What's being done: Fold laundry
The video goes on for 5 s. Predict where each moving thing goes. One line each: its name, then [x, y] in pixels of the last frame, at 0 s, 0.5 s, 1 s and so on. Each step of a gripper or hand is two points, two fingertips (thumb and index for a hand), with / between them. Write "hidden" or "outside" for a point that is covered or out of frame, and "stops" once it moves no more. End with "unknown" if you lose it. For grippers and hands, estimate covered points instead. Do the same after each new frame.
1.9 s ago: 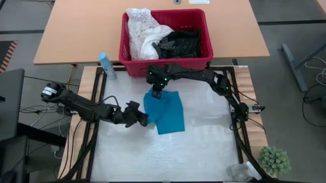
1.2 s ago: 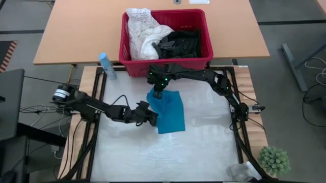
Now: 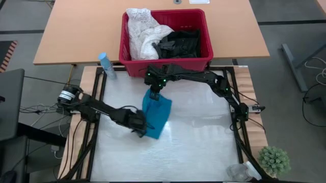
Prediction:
teal cloth: [155, 113] [152, 113] [157, 114] [160, 115] [160, 116] [160, 116] [160, 116] [159, 117] [159, 119] stops
robot's left gripper: [138, 124]/[138, 124] [134, 116]/[134, 116] [147, 116]/[147, 116] [157, 126]/[158, 126] [150, 130]/[150, 130] [145, 129]/[145, 129] [144, 128]/[144, 128] [144, 128]/[144, 128] [147, 128]/[147, 128] [146, 128]/[146, 128] [143, 128]/[143, 128]
robot's right gripper: [151, 91]/[151, 90] [150, 91]/[150, 91] [157, 94]/[157, 93] [158, 94]/[158, 93] [160, 95]/[160, 94] [162, 99]/[162, 99] [162, 95]/[161, 94] [166, 99]/[166, 98] [166, 103]/[166, 102] [166, 108]/[166, 108] [169, 109]/[168, 107]

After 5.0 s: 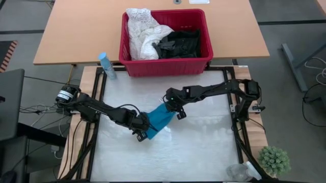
robot's left gripper: [143, 128]/[143, 128] [147, 127]/[147, 127] [149, 130]/[149, 130] [150, 130]/[149, 134] [151, 117]/[152, 123] [146, 120]/[147, 124] [145, 121]/[147, 125] [146, 122]/[147, 122] [146, 121]/[146, 121] [142, 117]/[142, 117] [142, 115]/[142, 115]
robot's right gripper: [169, 109]/[168, 107] [172, 112]/[171, 110] [174, 113]/[173, 111] [177, 114]/[176, 112] [179, 120]/[177, 117] [179, 120]/[176, 114] stops

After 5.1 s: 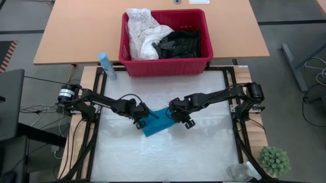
robot's right gripper: [178, 120]/[175, 115] [180, 122]/[177, 116] [182, 124]/[179, 119] [182, 128]/[179, 123] [177, 109]/[179, 104] [177, 113]/[180, 108] [178, 115]/[180, 111] [173, 112]/[174, 106] [173, 114]/[172, 109] [172, 113]/[172, 109] [174, 114]/[174, 111]

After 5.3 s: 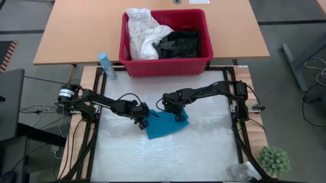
teal cloth: [166, 123] [166, 120] [165, 113] [162, 110] [163, 110] [163, 110] [163, 110] [163, 110] [163, 110] [162, 110] [159, 108]
robot's left gripper: [145, 117]/[145, 117] [148, 117]/[148, 117] [144, 110]/[144, 110] [147, 102]/[147, 102] [154, 90]/[155, 93] [161, 93]/[160, 96] [159, 96]/[158, 100] [161, 98]/[160, 102] [160, 101]/[159, 104] [157, 103]/[158, 105] [154, 98]/[155, 99]
robot's right gripper: [173, 111]/[173, 111] [171, 106]/[171, 106] [170, 98]/[170, 97] [169, 96]/[171, 91] [178, 105]/[179, 99] [183, 110]/[186, 105] [189, 110]/[195, 109] [184, 119]/[191, 118] [184, 121]/[190, 120] [183, 114]/[189, 114] [177, 106]/[184, 105]

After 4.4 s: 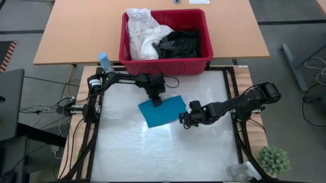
teal cloth: [163, 111] [160, 109] [158, 107] [159, 105] [160, 103] [160, 102] [161, 101] [161, 102] [162, 102] [164, 99] [167, 95]
robot's left gripper: [157, 104]/[157, 106] [155, 99]/[156, 99] [152, 97]/[154, 98] [150, 100]/[151, 101] [152, 102]/[153, 103] [154, 100]/[156, 101] [155, 100]/[156, 101] [157, 100]/[158, 101] [159, 100]/[159, 100] [159, 98]/[159, 98] [162, 95]/[162, 95]
robot's right gripper: [183, 116]/[189, 116] [179, 106]/[185, 105] [173, 113]/[175, 112] [175, 101]/[176, 101] [172, 90]/[173, 90] [173, 102]/[179, 101] [170, 104]/[177, 104] [168, 107]/[175, 108] [172, 108]/[173, 108] [175, 101]/[175, 101] [174, 99]/[174, 99]

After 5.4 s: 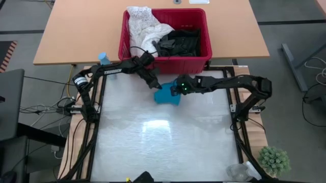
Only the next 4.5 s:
teal cloth: [169, 93] [169, 85] [169, 79] [168, 81] [168, 81] [170, 78] [170, 75] [170, 72] [170, 68] [169, 65]
human hand: outside outside outside outside outside outside outside [143, 182]/[146, 179] [142, 181]/[146, 175] [140, 179]/[144, 172]
robot's left gripper: [162, 88]/[162, 88] [166, 78]/[166, 78] [165, 73]/[165, 73] [164, 79]/[164, 79] [165, 74]/[165, 74] [167, 77]/[167, 77] [164, 75]/[164, 75] [164, 67]/[164, 67] [166, 61]/[166, 61] [163, 56]/[163, 56]
robot's right gripper: [176, 88]/[176, 88] [178, 80]/[178, 80] [177, 74]/[178, 73] [173, 79]/[173, 79] [176, 73]/[176, 73] [173, 78]/[174, 78] [176, 77]/[176, 76] [178, 70]/[179, 69] [179, 63]/[180, 62] [179, 60]/[180, 59]

